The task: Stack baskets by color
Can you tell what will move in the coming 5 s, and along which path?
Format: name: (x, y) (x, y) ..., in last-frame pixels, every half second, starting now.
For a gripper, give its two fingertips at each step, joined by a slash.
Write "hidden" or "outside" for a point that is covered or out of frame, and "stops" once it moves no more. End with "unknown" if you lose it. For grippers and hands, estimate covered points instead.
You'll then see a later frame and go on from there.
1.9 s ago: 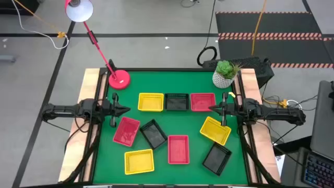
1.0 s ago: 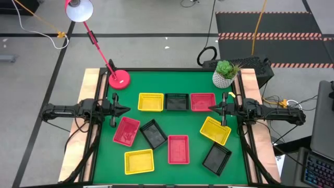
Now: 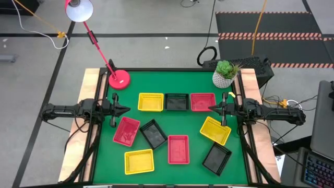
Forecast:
robot's left gripper: (131, 109)/(130, 110) (131, 109)/(131, 110) (131, 109)/(130, 110) (125, 109)/(125, 109) (116, 99)/(116, 100) (117, 97)/(117, 98) (118, 97)/(118, 98) (120, 98)/(120, 99) (133, 100)/(133, 100) (137, 108)/(137, 109) (135, 116)/(134, 119)
robot's right gripper: (207, 109)/(207, 109) (207, 109)/(207, 109) (207, 109)/(207, 109) (207, 109)/(207, 109) (207, 109)/(207, 109) (207, 109)/(207, 109) (211, 107)/(211, 107) (214, 101)/(214, 101) (210, 95)/(210, 95) (203, 102)/(203, 102) (201, 108)/(201, 108)

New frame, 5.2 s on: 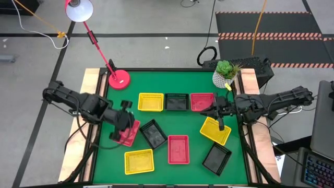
yellow plastic basket: (139, 161) (139, 161) (139, 161) (139, 161) (139, 161) (139, 162) (138, 165) (138, 168) (143, 151) (144, 131) (145, 115)
robot's left gripper: (134, 122)/(132, 127) (136, 145)/(134, 154) (137, 169)/(137, 175) (140, 172)/(139, 178) (142, 167)/(141, 178) (142, 171)/(142, 173) (140, 174)/(140, 174) (138, 175)/(138, 175) (141, 159)/(141, 160) (142, 139)/(142, 140) (144, 123)/(143, 124)

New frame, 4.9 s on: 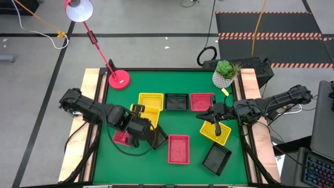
yellow plastic basket: (144, 117) (147, 107) (147, 91) (149, 88) (151, 94) (152, 99) stops
robot's left gripper: (143, 126)/(143, 126) (145, 115)/(145, 116) (148, 97)/(148, 97) (152, 98)/(152, 98) (154, 103)/(154, 104) (152, 106)/(152, 106) (152, 106)/(152, 106) (152, 106)/(152, 106) (152, 106)/(152, 107) (152, 104)/(152, 108) (153, 105)/(154, 111)

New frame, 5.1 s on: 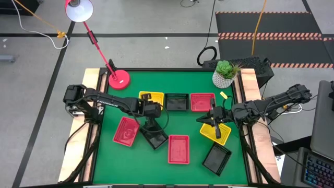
robot's left gripper: (154, 107)/(155, 112) (158, 111)/(158, 111) (159, 111)/(159, 112) (159, 110)/(159, 110) (159, 108)/(159, 108) (157, 108)/(157, 108) (153, 112)/(153, 113) (151, 116)/(150, 117) stops
robot's right gripper: (196, 120)/(196, 120) (196, 120)/(196, 120) (196, 120)/(196, 120) (196, 120)/(196, 120) (196, 120)/(196, 120) (192, 121)/(192, 121) (183, 132)/(183, 132) (198, 147)/(198, 147) (218, 168)/(218, 168) (226, 172)/(225, 167) (227, 168)/(225, 164)

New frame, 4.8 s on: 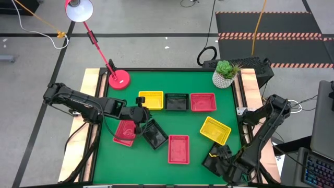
black plastic basket: (217, 159) (218, 158) (219, 157) (219, 157) (218, 156) (213, 161) (205, 156) (196, 141) (189, 123) (182, 107) (177, 96)
robot's right gripper: (227, 170)/(225, 165) (226, 166)/(225, 165) (224, 166)/(224, 166) (223, 168)/(221, 164) (223, 165)/(222, 164) (220, 172)/(220, 171) (212, 166)/(212, 166) (202, 148)/(202, 148) (195, 130)/(195, 130) (188, 113)/(188, 113) (182, 101)/(182, 101)

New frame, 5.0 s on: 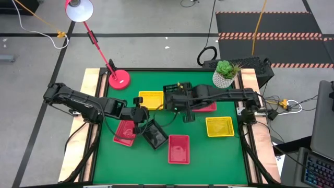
robot's left gripper: (150, 116)/(150, 117) (146, 116)/(146, 117) (141, 114)/(141, 115) (140, 109)/(141, 110) stops
robot's right gripper: (182, 101)/(182, 101) (177, 98)/(177, 98) (178, 102)/(178, 102) (177, 104)/(177, 104) (177, 105)/(177, 104) (176, 105)/(176, 104) (176, 106)/(176, 105) (176, 106)/(176, 105) (179, 109)/(179, 108) (177, 111)/(177, 105) (176, 111)/(176, 105)

